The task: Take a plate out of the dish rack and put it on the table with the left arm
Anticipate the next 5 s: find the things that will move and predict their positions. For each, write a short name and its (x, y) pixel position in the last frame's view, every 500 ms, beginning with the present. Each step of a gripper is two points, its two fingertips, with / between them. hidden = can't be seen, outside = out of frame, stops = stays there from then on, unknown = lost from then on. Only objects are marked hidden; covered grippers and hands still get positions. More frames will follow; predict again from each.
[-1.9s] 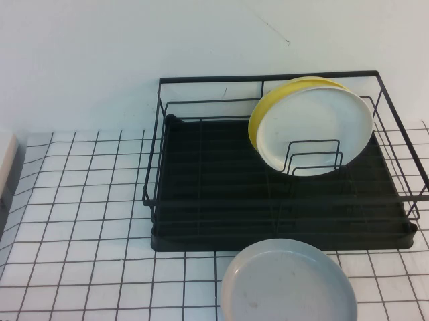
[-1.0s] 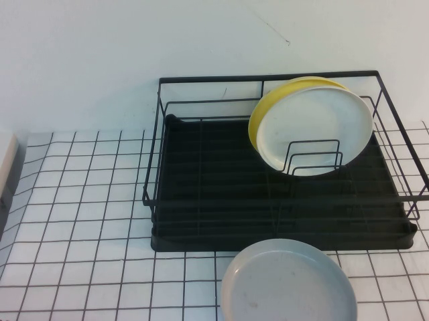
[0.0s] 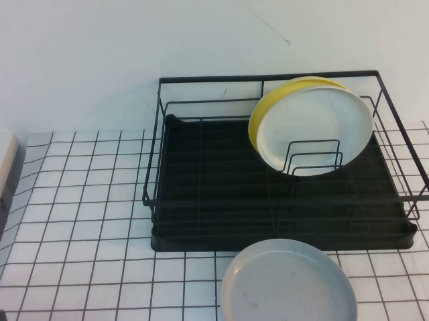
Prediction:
white plate: (314, 131) (314, 131) (314, 131) (314, 131) (314, 131) (314, 131) (314, 131) (314, 131) (313, 132) (316, 104) (327, 81)
robot's left gripper: (13, 318)/(13, 318) outside outside outside (132, 103)/(132, 103) (248, 101)/(248, 101) (285, 102)/(300, 121) (280, 97)/(293, 113) (283, 102)/(285, 104) (286, 80)/(287, 81) (295, 29)/(296, 29)

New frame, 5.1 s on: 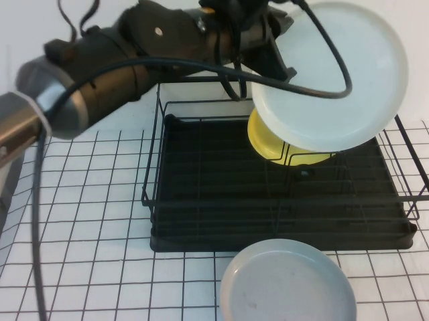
white plate: (330, 77) (253, 124) (238, 232) (256, 256) (275, 280) (281, 288) (282, 288) (290, 292) stops
robot's left gripper: (299, 22)/(299, 22) (200, 61)/(200, 61) (208, 184)/(209, 184) (218, 243)/(218, 243) (241, 249)/(241, 249) (239, 249)/(239, 249) (241, 238)/(263, 248) (253, 241)/(254, 241) (240, 181)/(240, 181) (217, 118)/(217, 118) (145, 133)/(145, 133)

